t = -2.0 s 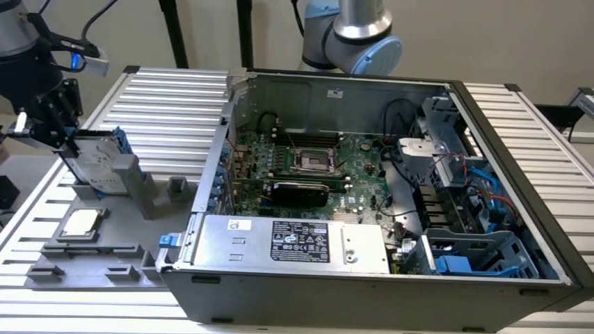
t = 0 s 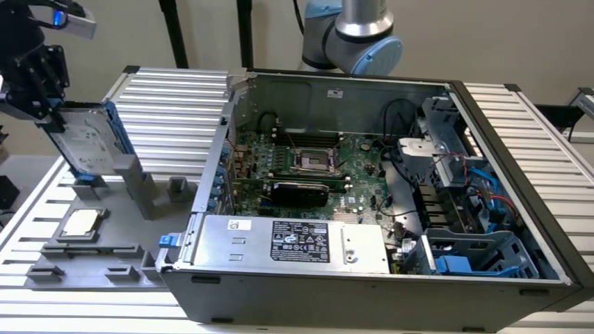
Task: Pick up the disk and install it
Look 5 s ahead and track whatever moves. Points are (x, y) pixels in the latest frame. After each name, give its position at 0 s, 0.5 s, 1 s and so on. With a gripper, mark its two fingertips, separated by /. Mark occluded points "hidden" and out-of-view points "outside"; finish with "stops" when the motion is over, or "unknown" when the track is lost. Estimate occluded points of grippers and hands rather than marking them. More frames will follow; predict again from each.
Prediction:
hard disk in blue caddy: (95, 144) (88, 131) (85, 117) (87, 104) (97, 91) (107, 76) (114, 63) (127, 57) (143, 56) (160, 56) (178, 56)
gripper: (65, 118)/(58, 128) (60, 106)/(53, 116) (59, 93)/(51, 103) (64, 79)/(56, 89) (73, 65)/(65, 74) (83, 49)/(75, 58) (93, 33)/(85, 42) (108, 27)/(101, 36) (125, 26)/(118, 35) (143, 26)/(137, 35) (161, 27)/(156, 37)

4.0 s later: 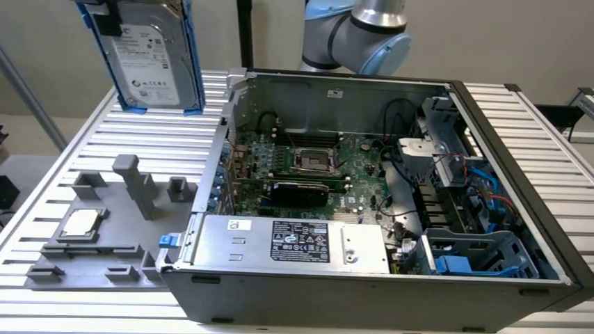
hard disk in blue caddy: (143, 56) (160, 56) (178, 56) (197, 57) (216, 58) (237, 60) (257, 62) (278, 67) (298, 73) (319, 78) (339, 84)
gripper: (125, 26)/(118, 35) (143, 26)/(137, 35) (161, 27)/(156, 37) (180, 29)/(176, 38) (199, 30)/(196, 39) (218, 32)/(216, 41) (237, 36)/(236, 45) (257, 40)/(256, 50) (277, 45)/(277, 56) (297, 50)/(298, 61) (320, 56)/(322, 68)

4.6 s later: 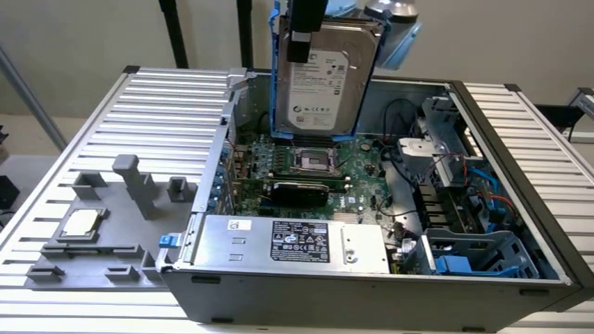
hard disk in blue caddy: (323, 79) (343, 85) (363, 92) (383, 98) (400, 105) (416, 113) (432, 121) (448, 130) (465, 141) (482, 153) (500, 165)
gripper: (301, 51)/(302, 62) (326, 58)/(328, 70) (343, 64)/(347, 76) (359, 71)/(364, 84) (375, 78)/(380, 92) (390, 86)/(396, 101) (404, 96)/(411, 111) (417, 105)/(426, 122) (433, 117)/(443, 135) (455, 129)/(466, 148) (483, 138)/(496, 158)

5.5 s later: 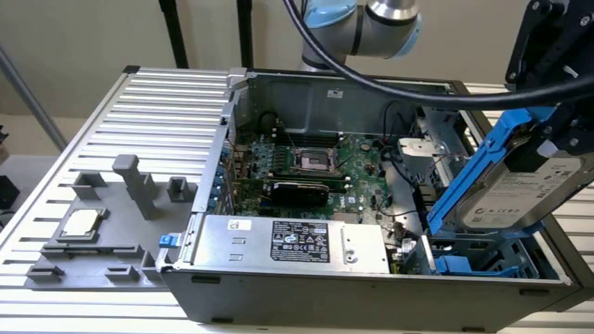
hard disk in blue caddy: (518, 176) (522, 183) (526, 189) (524, 195) (521, 199) (521, 200) (520, 200) (517, 199) (516, 201) stops
gripper: (507, 146)/(522, 167) (515, 154)/(529, 174) (515, 161)/(530, 182) (511, 168)/(525, 188) (508, 172)/(522, 192) (508, 173)/(521, 193) (506, 173)/(519, 193) (503, 173)/(515, 192) (502, 173)/(515, 193) stops

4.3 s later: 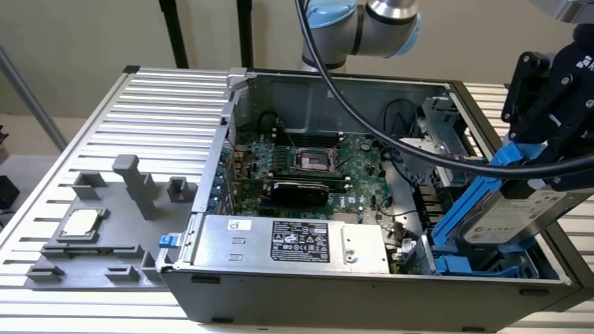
hard disk in blue caddy: (515, 201) (513, 202) (511, 204) (510, 205) (508, 206) (506, 208) (505, 209) (504, 211) (502, 212) stops
gripper: (501, 174)/(514, 194) (500, 176)/(512, 195) (498, 178)/(511, 197) (497, 179)/(509, 199) (496, 181)/(507, 201) (494, 183)/(506, 202) (492, 184)/(503, 204) (488, 186)/(499, 205) (486, 187)/(498, 206) (485, 188)/(496, 208) (483, 190)/(494, 210)

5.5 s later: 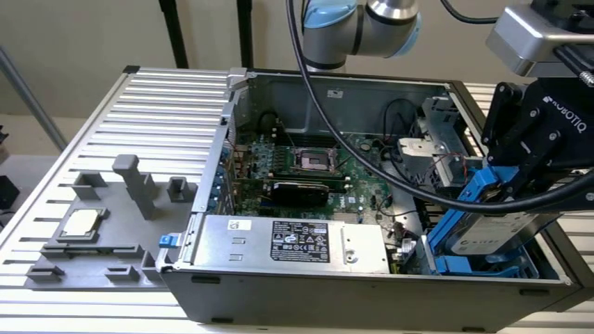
hard disk in blue caddy: (497, 217) (490, 226) (483, 236) (476, 245) (466, 261) stops
gripper: (481, 193)/(492, 212) (480, 194)/(490, 213) (479, 195)/(489, 214) (478, 195)/(489, 215) (478, 193)/(491, 218) (487, 193)/(501, 218) (488, 193)/(503, 218) (488, 193)/(503, 218) (488, 193)/(503, 218) (492, 198)/(501, 213) (514, 205)/(515, 208)

